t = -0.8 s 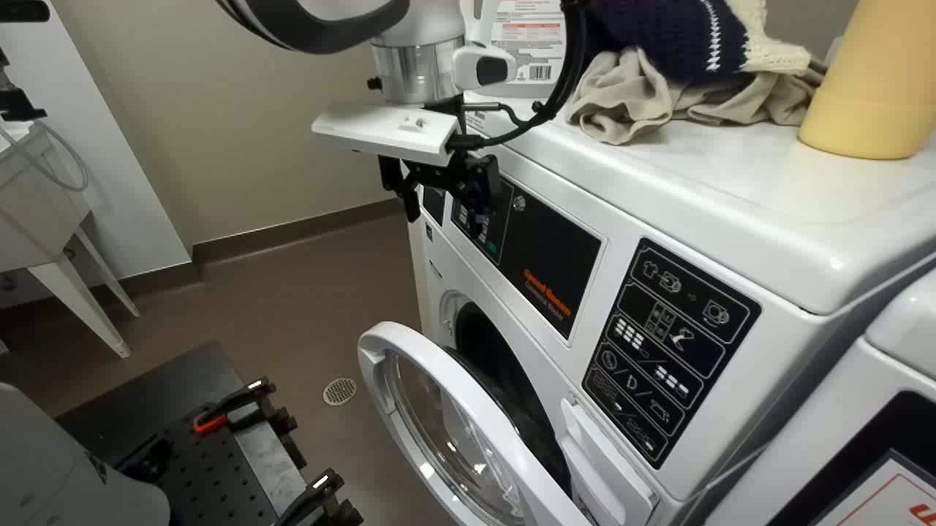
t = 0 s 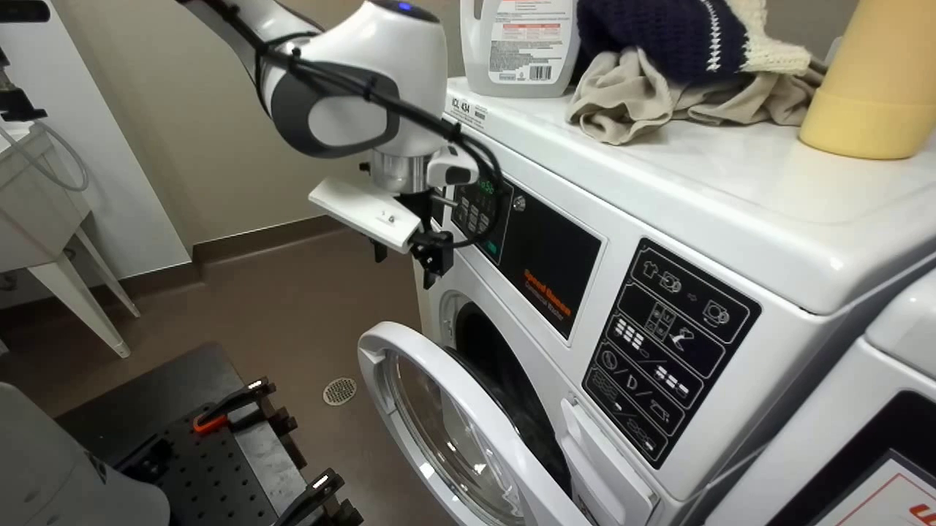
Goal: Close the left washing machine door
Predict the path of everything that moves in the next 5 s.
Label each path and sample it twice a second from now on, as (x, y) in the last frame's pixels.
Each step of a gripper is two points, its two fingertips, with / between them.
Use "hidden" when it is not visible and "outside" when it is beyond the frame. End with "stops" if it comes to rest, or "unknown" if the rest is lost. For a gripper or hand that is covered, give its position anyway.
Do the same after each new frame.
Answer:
round white washing machine door: (459, 437) (459, 437) (459, 437) (460, 437) (464, 435) (474, 430) (484, 424) (493, 418) stops
gripper: (430, 283)/(385, 261) (393, 313)/(357, 286) (377, 328)/(344, 296) (362, 368)/(337, 329) (368, 382)/(347, 341) (399, 386)/(375, 349) (448, 377)/(417, 351) (480, 379)/(449, 360) (466, 357)/(436, 340) (419, 314)/(387, 295) (372, 285)/(340, 263)

